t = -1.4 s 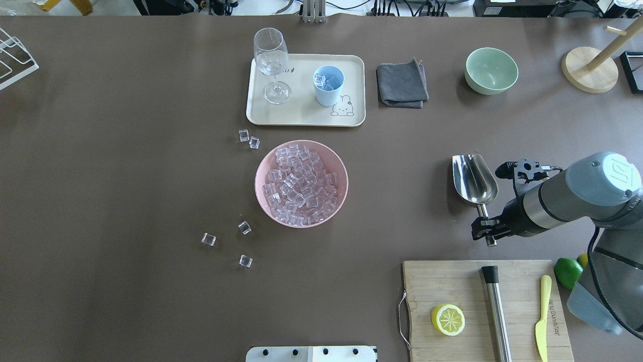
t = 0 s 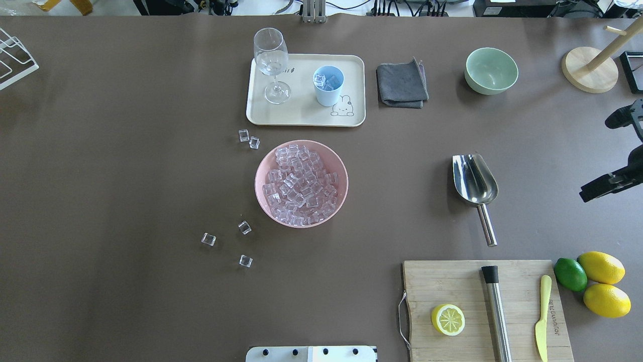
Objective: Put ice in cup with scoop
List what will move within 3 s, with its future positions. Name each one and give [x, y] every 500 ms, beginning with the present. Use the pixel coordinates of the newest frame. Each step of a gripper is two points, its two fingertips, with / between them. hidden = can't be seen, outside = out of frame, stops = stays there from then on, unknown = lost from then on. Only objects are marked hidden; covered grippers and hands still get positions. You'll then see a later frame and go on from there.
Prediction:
robot's right gripper: [587, 197]/[627, 184] outside outside outside stops

